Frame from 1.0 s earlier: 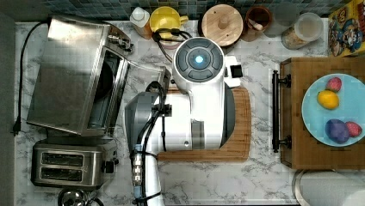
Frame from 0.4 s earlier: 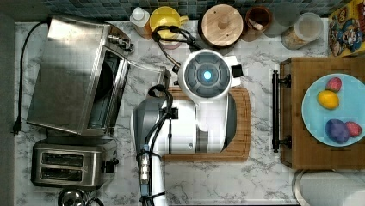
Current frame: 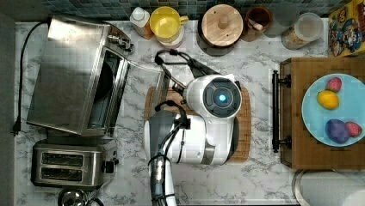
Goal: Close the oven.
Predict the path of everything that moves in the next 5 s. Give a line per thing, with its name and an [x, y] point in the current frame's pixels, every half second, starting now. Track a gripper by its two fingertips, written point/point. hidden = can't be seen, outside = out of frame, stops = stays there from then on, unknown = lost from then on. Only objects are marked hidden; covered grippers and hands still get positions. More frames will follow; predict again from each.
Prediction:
glass toaster oven door: [140, 102] [140, 102] [140, 102] [140, 102] [140, 102] [140, 102] [140, 102] [140, 102] [139, 102] [136, 100] [129, 97]
gripper: [194, 96]/[189, 93] [193, 106]/[188, 105] [180, 113]/[176, 111] [183, 111]/[180, 109] [169, 119]/[166, 118] [164, 118]/[160, 117] [163, 114]/[160, 113] [163, 114]/[160, 113] [161, 113]/[158, 112] [152, 106]/[148, 105] [142, 103]/[137, 101]

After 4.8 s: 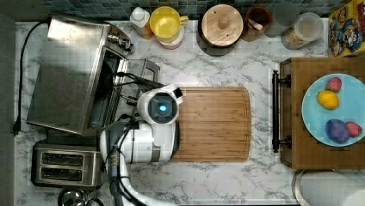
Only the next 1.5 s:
glass toaster oven door: [133, 98] [123, 95] [128, 97] [138, 102]
gripper: [148, 104]/[143, 103] [131, 95]/[126, 94] [121, 84]/[115, 82] [103, 72]/[97, 71]

